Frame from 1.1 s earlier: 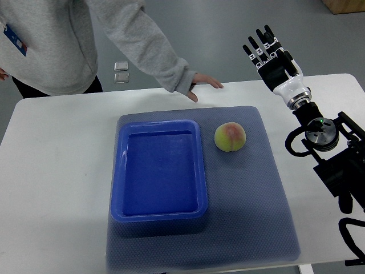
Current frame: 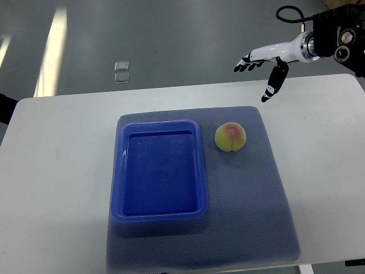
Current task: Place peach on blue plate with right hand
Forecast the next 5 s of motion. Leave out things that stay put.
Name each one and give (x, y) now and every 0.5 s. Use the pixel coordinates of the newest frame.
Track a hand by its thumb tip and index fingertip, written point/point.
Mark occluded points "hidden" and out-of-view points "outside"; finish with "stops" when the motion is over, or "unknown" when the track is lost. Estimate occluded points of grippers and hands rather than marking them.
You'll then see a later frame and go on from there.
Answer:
yellow-red peach: (230, 137) (230, 137) (230, 138) (229, 139) (238, 73) (240, 51) (175, 114) (150, 150) (151, 165) stops
black and white robot hand: (263, 101)/(235, 71) (255, 132)/(228, 105) (245, 148)/(222, 123) (237, 150)/(219, 128) (246, 87)/(226, 60) (249, 69)/(224, 38) (184, 127)/(162, 100) (161, 160)/(137, 133) (171, 154)/(145, 123) (211, 73)/(196, 33) (286, 50)/(272, 25)

